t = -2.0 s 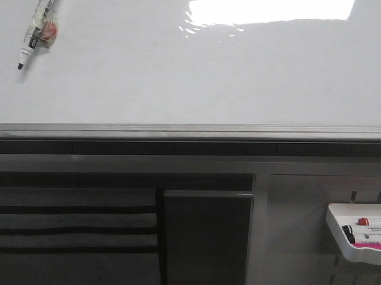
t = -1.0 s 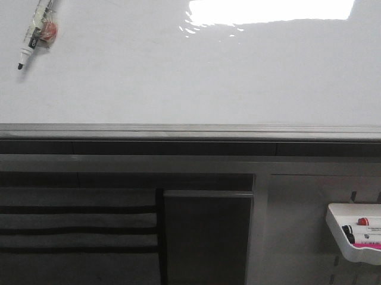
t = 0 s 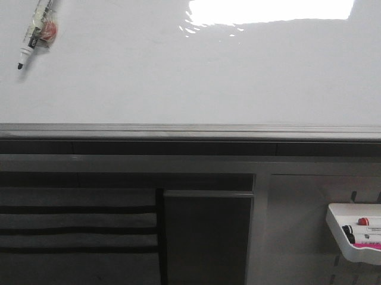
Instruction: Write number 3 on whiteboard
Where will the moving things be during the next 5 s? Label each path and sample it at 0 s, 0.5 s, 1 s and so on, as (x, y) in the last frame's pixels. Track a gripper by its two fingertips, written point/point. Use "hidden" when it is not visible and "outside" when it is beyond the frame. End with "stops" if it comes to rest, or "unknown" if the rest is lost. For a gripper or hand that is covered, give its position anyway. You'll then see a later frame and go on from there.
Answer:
black marker with taped red magnet: (37, 30) (37, 30) (37, 30) (37, 30) (37, 30) (37, 30) (38, 26) (42, 15) (123, 50) (151, 45) (153, 45)
left gripper: outside outside outside outside (27, 37)/(12, 18) (52, 54)/(35, 23) (51, 44)/(36, 24) (46, 32)/(39, 18) (89, 94)/(85, 62) (124, 91)/(119, 59) (125, 92)/(121, 58)
right gripper: outside outside outside outside outside outside outside outside (364, 25)/(369, 46) (211, 40)/(219, 30) (174, 48)/(185, 37)

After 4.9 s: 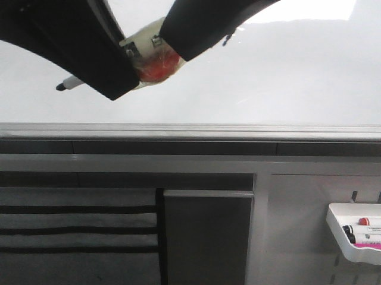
black marker with taped red magnet: (152, 45) (153, 46) (154, 43) (175, 44) (351, 13) (332, 13) (295, 30) (258, 48) (249, 64) (234, 49) (236, 24)
left gripper: (126, 91)/(121, 58) (125, 93)/(121, 58) (126, 88)/(123, 52) (107, 83)/(113, 40) outside outside outside outside outside outside outside
right gripper: (173, 48)/(185, 37) (177, 46)/(187, 36) (177, 43)/(187, 33) (199, 47)/(207, 36) outside (358, 7)/(372, 8) (313, 25)/(326, 25) (267, 43)/(280, 41) (252, 61)/(266, 58) (241, 48)/(254, 46) (235, 41)/(248, 39)

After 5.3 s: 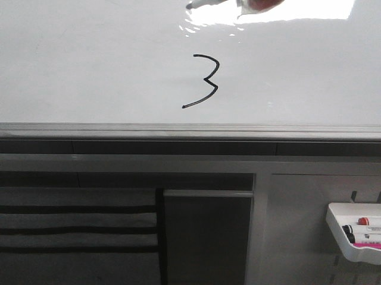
black marker with taped red magnet: (251, 0) hidden (173, 0) (171, 0) (162, 0) (121, 0) (80, 0) (41, 10) (19, 31) (17, 39) (18, 39)
left gripper: outside (36, 13)/(29, 0) (155, 32)/(150, 3) (143, 27)/(138, 1) (127, 22)/(122, 0) (98, 18)/(92, 0) (69, 14)/(62, 0) (38, 27)/(35, 5) (22, 57)/(26, 19) (28, 66)/(35, 31) outside

